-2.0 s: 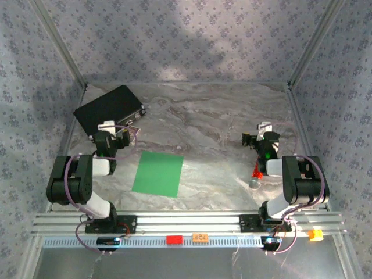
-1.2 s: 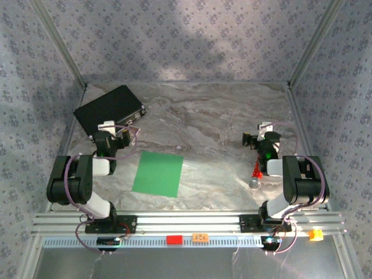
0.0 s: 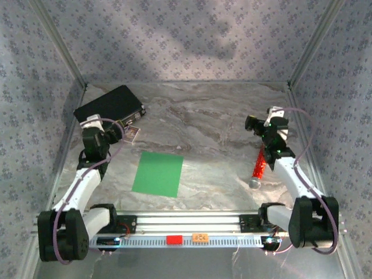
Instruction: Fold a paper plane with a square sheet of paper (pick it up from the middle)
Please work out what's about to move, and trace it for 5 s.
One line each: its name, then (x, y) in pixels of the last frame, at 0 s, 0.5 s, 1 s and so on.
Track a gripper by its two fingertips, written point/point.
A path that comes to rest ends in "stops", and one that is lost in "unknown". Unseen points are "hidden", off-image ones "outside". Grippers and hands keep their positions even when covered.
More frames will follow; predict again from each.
green square paper sheet: (158, 174) (165, 174) (171, 173) (177, 173) (178, 173) (178, 173) (182, 170) stops
robot's left gripper: (97, 131)/(116, 123) (134, 152)/(150, 144) (153, 170)/(170, 166) (170, 169)/(188, 163) (169, 160)/(189, 160) (169, 171)/(188, 172) (175, 169)/(193, 168) (174, 162)/(192, 163) (173, 165)/(192, 167) stops
robot's right gripper: (252, 117)/(272, 121) (227, 135)/(241, 144) (218, 148)/(233, 157) (221, 158)/(236, 169) (224, 157)/(238, 167) (222, 159)/(236, 168) (226, 159)/(241, 169) (227, 152)/(239, 163) (220, 162)/(235, 171) stops

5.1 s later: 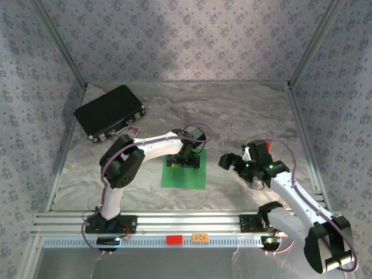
green square paper sheet: (184, 168) (186, 168) (188, 169) (197, 163) (203, 158) (206, 156) (204, 161) (203, 164) (200, 164) (198, 165) (196, 166)
robot's left gripper: (174, 166)/(193, 167) (177, 166)/(192, 167) (182, 165)/(190, 166) (191, 161)/(198, 160) (198, 157)/(203, 155) (200, 156)/(203, 153) (199, 160)/(203, 157) (197, 164)/(202, 161) (191, 164)/(200, 161) (185, 163)/(194, 162) (185, 164)/(194, 162)
robot's right gripper: (220, 164)/(236, 172) (221, 164)/(237, 173) (224, 159)/(239, 169) (222, 159)/(237, 168) (222, 156)/(236, 166) (224, 155)/(239, 165) (224, 156)/(238, 166) (222, 157)/(235, 166) (221, 159)/(234, 168) stops

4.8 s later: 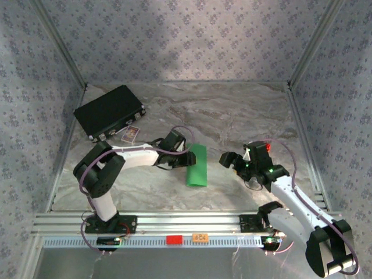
robot's right gripper: (221, 161)/(234, 170) (221, 161)/(234, 170) (221, 160)/(234, 169) (221, 160)/(234, 169) (220, 161)/(231, 169) (219, 161)/(231, 169) (219, 162)/(230, 169) (219, 162)/(230, 169) (216, 166)/(219, 168) (207, 167)/(207, 167) (206, 166)/(207, 166)

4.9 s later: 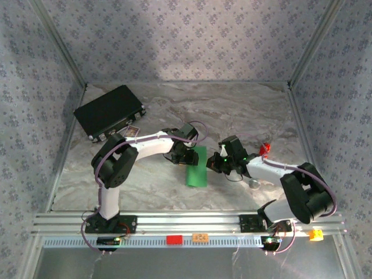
robot's left gripper: (184, 163)/(193, 164) (184, 164)/(193, 164) (184, 164)/(194, 164) (185, 163)/(195, 163) (190, 148)/(193, 147) (200, 157)/(200, 157) (197, 163)/(197, 163) (194, 166)/(194, 166) (193, 157)/(193, 157) stops

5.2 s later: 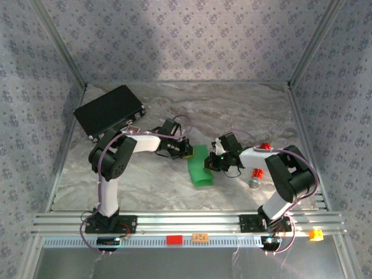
robot's left gripper: (192, 155)/(192, 155) (189, 150)/(189, 150) (189, 148)/(189, 148) (186, 145)/(186, 145) (185, 141)/(185, 141) (194, 158)/(195, 158) (191, 162)/(192, 162) (196, 165)/(197, 165) (193, 172)/(193, 172) (195, 168)/(195, 168) (196, 178)/(196, 178)

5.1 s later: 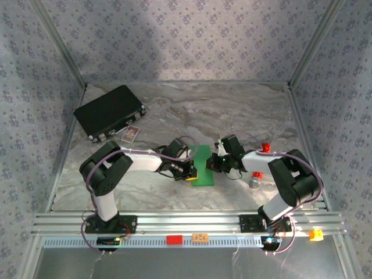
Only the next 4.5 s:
robot's left gripper: (196, 178)/(196, 178) (195, 176)/(196, 175) (196, 181)/(196, 180) (191, 190)/(192, 189) (193, 174)/(194, 174) (195, 176)/(196, 176) (194, 171)/(195, 170) (194, 170)/(195, 169) (196, 164)/(198, 163) (194, 164)/(195, 163)

